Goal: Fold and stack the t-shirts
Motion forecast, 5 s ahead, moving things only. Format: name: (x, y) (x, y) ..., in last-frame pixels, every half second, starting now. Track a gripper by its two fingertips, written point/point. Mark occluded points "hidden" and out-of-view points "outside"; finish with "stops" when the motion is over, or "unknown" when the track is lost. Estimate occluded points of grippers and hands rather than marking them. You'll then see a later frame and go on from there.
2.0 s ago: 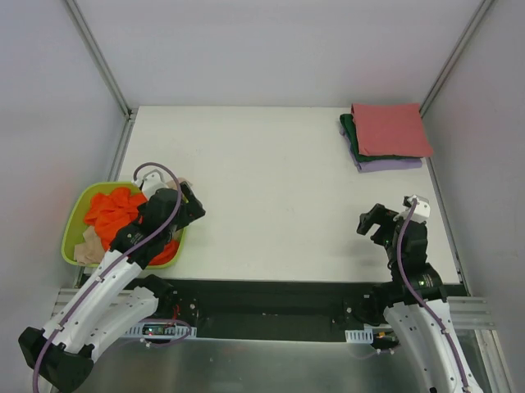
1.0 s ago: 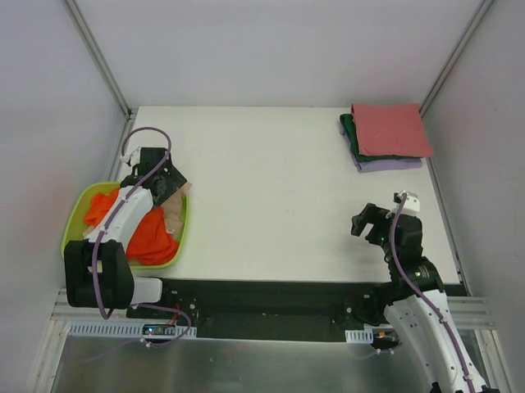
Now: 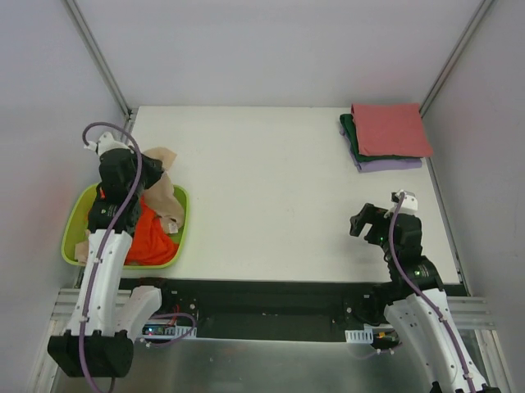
beige t-shirt: (148, 205) (165, 162) (228, 161) (303, 191) (301, 213) (300, 216) (301, 216) (301, 216) (301, 216) (298, 205) (289, 180)
robot's left gripper: (159, 161)/(159, 160) (156, 60)/(156, 59) (251, 59)/(251, 59) (314, 87)/(314, 87) (239, 199)/(240, 199) (228, 212)/(228, 212) (230, 212)/(231, 212) (230, 212)/(231, 212) (229, 212)/(229, 212) (229, 175)/(229, 175) (195, 116)/(196, 116)
robot's right gripper: (353, 218)/(379, 224) (352, 217)/(379, 222) (352, 217)/(378, 223) (348, 218)/(374, 223) (342, 228)/(367, 235) (348, 233)/(368, 246) (348, 227)/(358, 245) (350, 230)/(352, 241) (353, 236)/(353, 236) (373, 193)/(373, 193) (428, 124)/(428, 124)

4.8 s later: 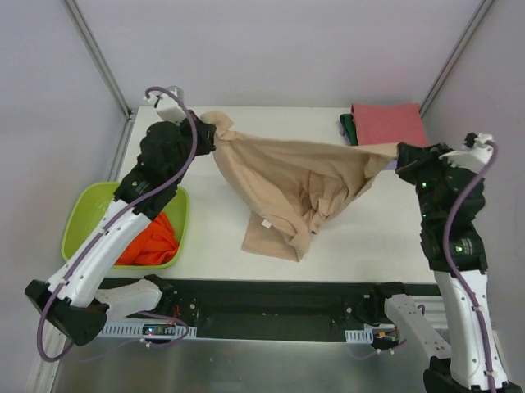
beige t-shirt: (294, 182) (279, 175) (304, 199) (283, 218) (271, 224) (271, 224) (273, 213) (274, 200) (274, 192) stops
robot's left gripper: (212, 125)/(213, 125) (143, 120)/(144, 121) (172, 81)/(173, 81) (218, 130)/(244, 130) (222, 156)/(247, 155) (216, 180)/(241, 175) (210, 172)/(234, 165) (214, 152)/(236, 144) (218, 141)/(238, 132) (204, 143)/(227, 135) (197, 164)/(219, 154)
robot's right gripper: (403, 143)/(403, 143) (488, 141)/(488, 141) (489, 131)/(489, 131) (362, 153)/(384, 164) (331, 163)/(356, 169) (315, 180)/(338, 183) (326, 166)/(349, 168) (327, 158)/(350, 156) (324, 149)/(345, 145) (309, 149)/(332, 144) (309, 205)/(332, 204)

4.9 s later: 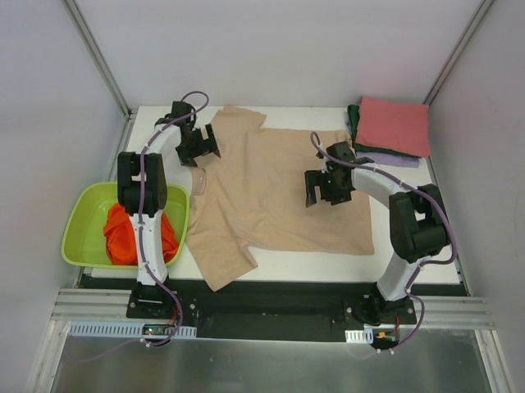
robot's left gripper: (198, 164)/(220, 154) (195, 155)/(216, 144) (200, 144)/(220, 134) (208, 156)/(235, 150) (208, 256)/(229, 251) (207, 270)/(222, 266) (214, 269)/(215, 268) (215, 262)/(216, 262) stops
robot's right gripper: (308, 205)/(331, 203) (318, 196)/(341, 198) (319, 186)/(342, 189) (331, 199)/(357, 202) (351, 210)/(378, 217) (350, 212)/(377, 220) (353, 215)/(379, 224) (367, 231)/(391, 244) (364, 239)/(374, 244) (363, 242)/(371, 246) (364, 237)/(372, 241)

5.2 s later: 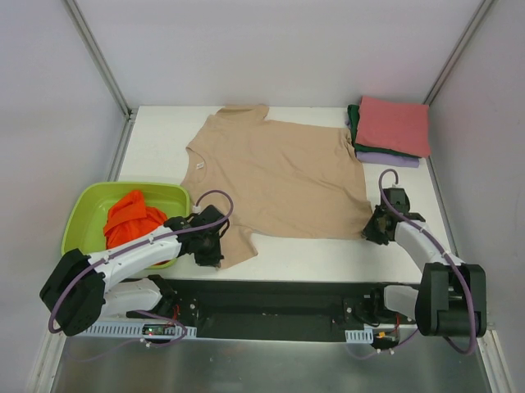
beige t-shirt: (270, 182) (273, 187) (275, 189) (279, 185) (277, 176) (275, 172) stops
robot's left gripper: (218, 264)/(219, 264) (216, 267)/(217, 267) (216, 256)/(217, 256) (222, 199)/(222, 199) (215, 167)/(216, 167) (216, 156)/(217, 156) (212, 152)/(214, 152) (202, 155)/(225, 147) (220, 192)/(243, 185) (213, 199)/(236, 192) (212, 200)/(236, 191)
robot's right gripper: (364, 235)/(367, 237) (366, 250)/(367, 250) (365, 258)/(365, 258) (361, 233)/(361, 234) (361, 209)/(361, 209) (361, 200)/(362, 201) (362, 195)/(366, 197) (358, 187)/(380, 198) (358, 216)/(374, 225) (361, 218)/(372, 225) (370, 218)/(370, 219)

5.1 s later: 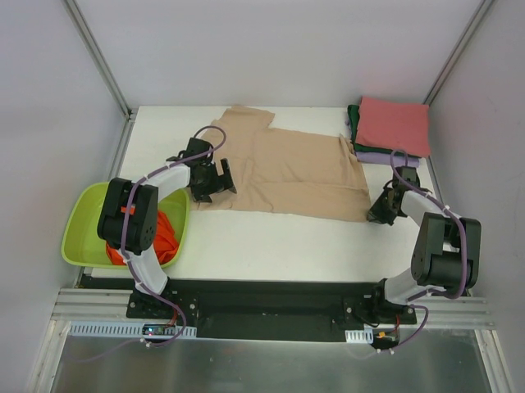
beige t-shirt: (275, 170) (281, 186) (286, 216) (290, 220) (290, 221) stops
robot's left gripper: (212, 200)/(236, 191) (217, 232)/(242, 223) (206, 273)/(234, 265) (205, 258)/(234, 250) (215, 240)/(244, 237) (213, 247)/(242, 245) (226, 225)/(254, 225) (222, 233)/(250, 232) (220, 230)/(248, 230) (219, 148)/(246, 141) (227, 139)/(250, 135)
robot's right gripper: (370, 219)/(370, 219) (389, 228)/(389, 228) (404, 249)/(404, 249) (398, 242)/(418, 264) (365, 223)/(384, 242) (375, 221)/(395, 240) (361, 179)/(379, 194) (368, 184)/(389, 198) (368, 181)/(390, 193) (376, 162)/(398, 173) (374, 167)/(395, 178)

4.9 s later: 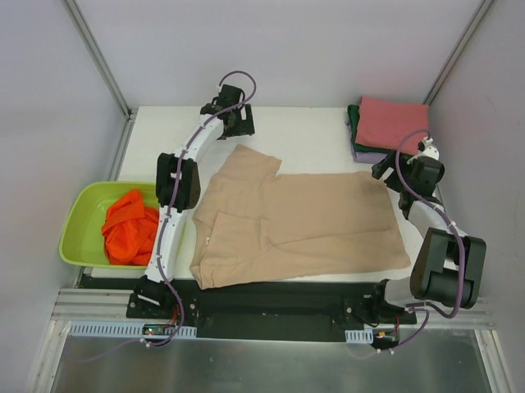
beige t-shirt: (293, 223) (293, 223) (293, 223) (293, 224) (293, 224) (293, 224) (293, 224) (293, 224) (294, 225) (297, 228) (302, 232)
robot's left gripper: (226, 137)/(250, 133) (237, 144)/(252, 140) (239, 148)/(246, 147) (241, 149)/(241, 149) (242, 155)/(243, 155) (243, 154)/(244, 154) (243, 155)/(243, 155) (242, 154)/(243, 153) (236, 163)/(237, 163) (232, 183)/(233, 183) (225, 199)/(225, 199)
robot's right gripper: (374, 166)/(395, 177) (372, 168)/(393, 180) (372, 169)/(392, 181) (372, 170)/(392, 182) (369, 165)/(387, 175) (369, 175)/(384, 182) (370, 176)/(380, 181) (374, 177)/(374, 177) (374, 173)/(374, 173) (378, 173)/(378, 173) (384, 178)/(384, 178)

